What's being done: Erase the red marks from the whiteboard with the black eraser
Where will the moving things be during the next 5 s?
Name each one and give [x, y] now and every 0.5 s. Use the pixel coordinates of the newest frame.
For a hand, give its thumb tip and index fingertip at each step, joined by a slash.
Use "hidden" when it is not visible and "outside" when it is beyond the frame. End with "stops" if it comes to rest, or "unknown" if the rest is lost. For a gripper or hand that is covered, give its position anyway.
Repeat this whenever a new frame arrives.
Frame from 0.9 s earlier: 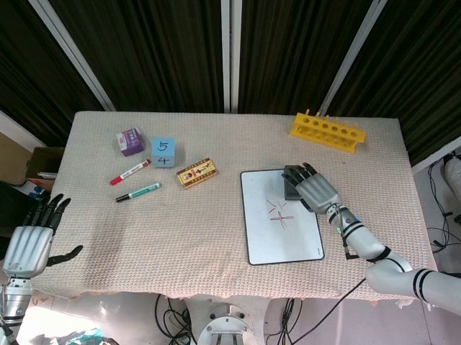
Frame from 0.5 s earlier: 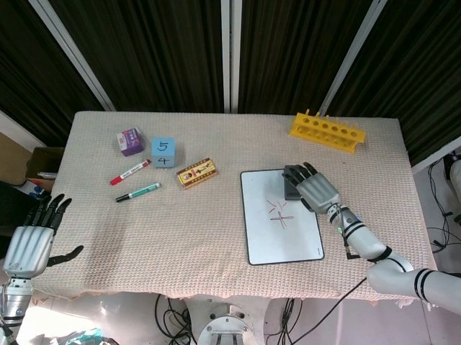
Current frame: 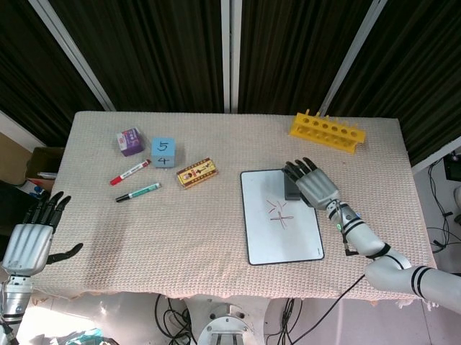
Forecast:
left robot hand: [82, 244]/[71, 196] [78, 244]/[65, 197] [75, 244]/[63, 197] [77, 243]/[63, 196] [80, 243]/[68, 196] [79, 244]/[67, 197] [74, 243]/[60, 196] [79, 246]/[67, 199] [82, 248]/[73, 201] stops
right robot hand: [300, 194]/[282, 169] [295, 195]/[274, 165] [295, 192]/[275, 162] [301, 189]/[286, 159] [305, 187]/[293, 160] [312, 193]/[300, 165] [305, 194]/[295, 166] [303, 193]/[293, 165] [303, 192]/[294, 166] [301, 189]/[293, 168] [298, 192]/[289, 172]

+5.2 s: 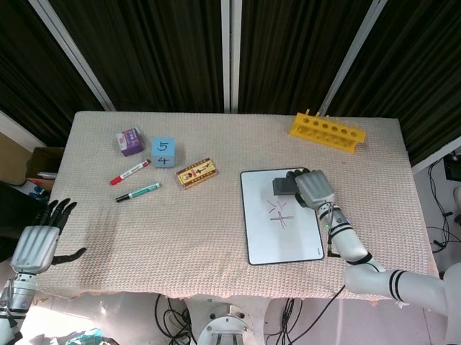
black eraser: [290, 185] [289, 224] [288, 234] [280, 219] [272, 201] [261, 192] [269, 210] [293, 225] [345, 203] [362, 195] [358, 200]
left robot hand: [86, 249]/[76, 203] [84, 249]/[75, 203] [86, 249]/[76, 203] [81, 250]/[71, 204] [76, 251]/[65, 205] [73, 252]/[61, 206] [79, 254]/[70, 208] [82, 253]/[73, 207] [84, 248]/[75, 202] stops
right robot hand: [297, 195]/[287, 175] [297, 231]/[284, 213] [297, 241]/[283, 224] [288, 225]/[275, 208] [279, 208]/[267, 190] [268, 199]/[256, 182] [277, 217]/[263, 200] [302, 231]/[288, 214] [352, 211]/[342, 192] [368, 205]/[359, 185] [364, 214]/[356, 186]

